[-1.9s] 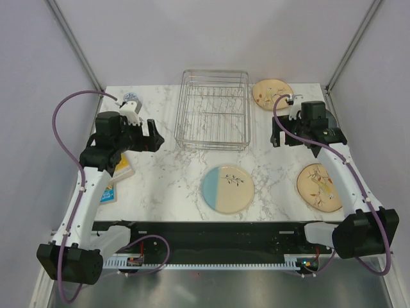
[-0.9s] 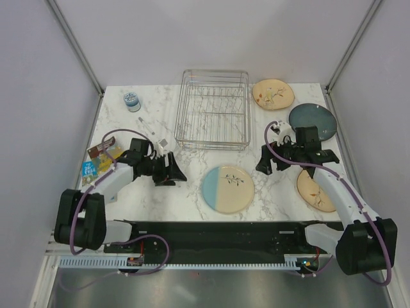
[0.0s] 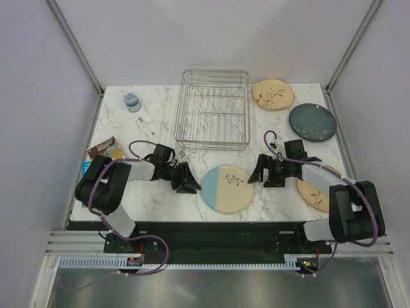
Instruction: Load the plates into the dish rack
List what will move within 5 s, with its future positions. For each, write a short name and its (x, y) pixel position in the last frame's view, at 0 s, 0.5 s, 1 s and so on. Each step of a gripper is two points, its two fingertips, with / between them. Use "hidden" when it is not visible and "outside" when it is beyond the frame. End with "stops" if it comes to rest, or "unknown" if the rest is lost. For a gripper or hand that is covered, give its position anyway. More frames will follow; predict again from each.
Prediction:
blue and cream plate: (228, 189) (227, 189) (232, 186) (234, 184) (234, 167) (233, 112) (241, 78) (240, 80) (240, 86) (240, 91) (242, 92)
robot's left gripper: (196, 192)/(200, 189) (201, 193)/(205, 190) (210, 195)/(210, 195) (211, 195)/(211, 195) (196, 182)/(202, 183) (168, 137)/(183, 141) (147, 128)/(162, 127) (152, 132)/(166, 130) (154, 135)/(167, 133) (156, 138)/(169, 136) (154, 135)/(168, 132)
robot's right gripper: (248, 182)/(263, 186) (241, 185)/(251, 191) (238, 189)/(245, 195) (243, 186)/(244, 187) (245, 174)/(246, 173) (240, 102)/(242, 101) (245, 76)/(248, 76) (244, 78)/(247, 77) (241, 85)/(244, 85) (239, 89)/(246, 89) (250, 82)/(270, 82)

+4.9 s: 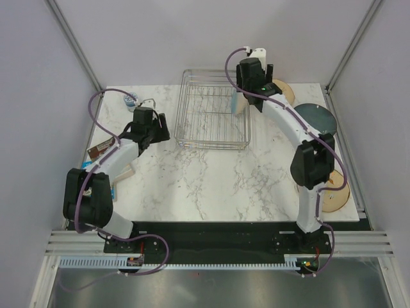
tan bird-pattern plate: (322, 187) (322, 187) (321, 187) (314, 187) (275, 189) (267, 190) (266, 191) (270, 194) (271, 194) (273, 189) (283, 142)
robot's left gripper: (155, 136)/(168, 133) (174, 141)/(186, 142) (183, 160)/(194, 160) (183, 159)/(195, 160) (187, 163)/(198, 162) (205, 191)/(217, 190) (229, 197)/(238, 195) (248, 196)/(248, 196) (250, 196)/(250, 196) (252, 194)/(252, 194) (238, 163)/(243, 167)
robot's right gripper: (247, 83)/(267, 83) (328, 131)/(349, 130) (331, 185)/(347, 185) (320, 188)/(334, 189) (279, 174)/(288, 176) (272, 176)/(285, 177) (282, 181)/(294, 185) (281, 188)/(288, 195) (285, 194)/(287, 196) (288, 191)/(288, 191) (300, 146)/(300, 145)

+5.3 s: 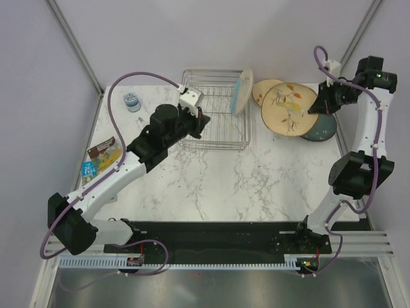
tan bird-pattern plate: (290, 109) (244, 63) (226, 65) (220, 69) (224, 74) (232, 79) (235, 89) stops
wire dish rack: (213, 110) (213, 110) (213, 110) (213, 110) (213, 110) (217, 109) (219, 109) stops
robot's left gripper: (209, 117)/(209, 117) (155, 116)/(155, 116) (154, 135)/(154, 135) (158, 139)/(158, 139) (171, 132)/(171, 132) (181, 136)/(181, 136) (180, 137)/(180, 137) (176, 132)/(179, 132) (167, 130)/(177, 128) (155, 125)/(170, 123) (158, 133)/(172, 132)
robot's right gripper: (309, 110)/(309, 110) (264, 70)/(264, 70) (240, 67)/(240, 67) (236, 77)/(237, 77) (237, 82)/(238, 82) (243, 84)/(244, 84) (240, 93)/(241, 93) (236, 98)/(241, 98) (243, 95)/(260, 94) (319, 114)/(340, 107) (311, 132)/(324, 122)

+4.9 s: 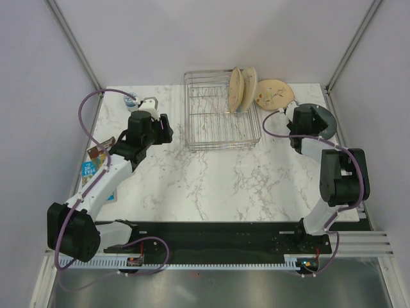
dark teal plate: (313, 122) (313, 122) (313, 122) (315, 120) (316, 119) (316, 119) (318, 119) (325, 119) stops
robot's left gripper: (158, 131)/(172, 131) (154, 131)/(168, 130) (153, 130)/(166, 130) (154, 128)/(167, 128) (153, 129)/(167, 129) (156, 134)/(175, 136) (182, 149)/(196, 159) (192, 157)/(205, 168) (196, 158)/(209, 170) stops
robot's right gripper: (312, 133)/(325, 123) (308, 135)/(319, 125) (298, 140)/(308, 130) (298, 130)/(301, 128) (306, 138)/(306, 138) (304, 98)/(316, 92) (296, 107)/(306, 103) (301, 109)/(312, 108) (302, 113)/(313, 113) (317, 121)/(317, 121) (313, 132)/(313, 132)

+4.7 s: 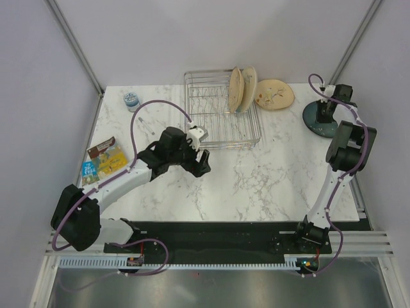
dark teal plate: (325, 119) (325, 119) (325, 119) (325, 119) (326, 119) (326, 117) (325, 122) (309, 144) (270, 170) (233, 187) (220, 192)
robot's left gripper: (197, 158)/(210, 169) (196, 161)/(209, 172) (194, 163)/(207, 174) (189, 164)/(204, 175) (192, 163)/(207, 174) (203, 160)/(217, 173) (203, 164)/(217, 176) (187, 149)/(204, 159) (177, 168)/(194, 170) (181, 189)/(196, 184) (195, 193)/(203, 189)
robot's right gripper: (316, 123)/(316, 123) (303, 144)/(303, 144) (299, 149)/(301, 149) (308, 155)/(322, 140) (319, 135)/(327, 123) (319, 135)/(322, 132) (320, 129)/(320, 129) (310, 160)/(310, 160) (281, 188)/(281, 188) (246, 200)/(246, 200) (236, 194)/(236, 194)

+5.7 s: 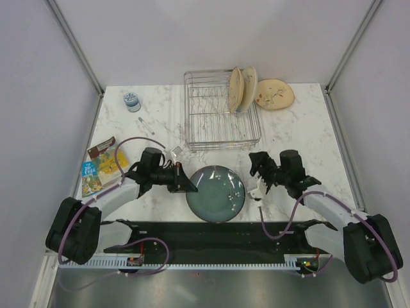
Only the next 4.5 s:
dark teal plate: (215, 194) (199, 144) (194, 136) (194, 132) (200, 121) (213, 88) (212, 80) (221, 78) (226, 82) (227, 77)
robot's left gripper: (197, 190)/(197, 190) (180, 142)/(180, 142) (173, 135)/(173, 135) (175, 132)/(175, 132) (168, 129)/(174, 127) (162, 128)/(162, 128) (173, 134)/(173, 134) (175, 134)/(175, 134) stops
robot's right gripper: (256, 169)/(248, 156) (238, 88)/(247, 75) (223, 120)/(225, 121) (208, 126)/(209, 128) (211, 124)/(212, 124) (229, 84)/(230, 84) (216, 80)/(217, 80) (229, 75)/(230, 75) (235, 81)/(236, 81) (235, 75)/(236, 75)

